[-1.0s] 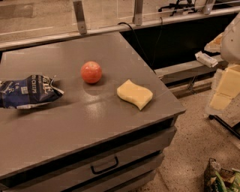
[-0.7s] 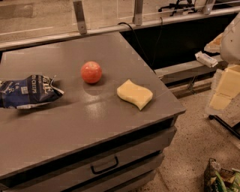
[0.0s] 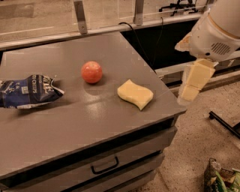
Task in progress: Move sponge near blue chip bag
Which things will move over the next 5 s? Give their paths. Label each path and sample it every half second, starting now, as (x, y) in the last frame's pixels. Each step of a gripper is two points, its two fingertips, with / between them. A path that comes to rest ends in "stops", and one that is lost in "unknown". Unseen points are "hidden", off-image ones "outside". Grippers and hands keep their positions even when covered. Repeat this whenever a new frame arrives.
yellow sponge: (135, 94) (135, 94) (135, 94) (134, 94) (133, 100) (133, 96) (132, 85) (110, 77) (88, 68) (72, 67) (56, 67)
robot gripper: (183, 104)/(176, 48) (156, 110)/(154, 58) (136, 120)/(138, 70) (128, 119)/(131, 80) (124, 112)/(126, 93) (125, 106)/(126, 90) (125, 96)/(125, 80) (102, 87)/(103, 71) (79, 78)/(81, 62) (63, 79)/(65, 62) (47, 80)/(49, 62)

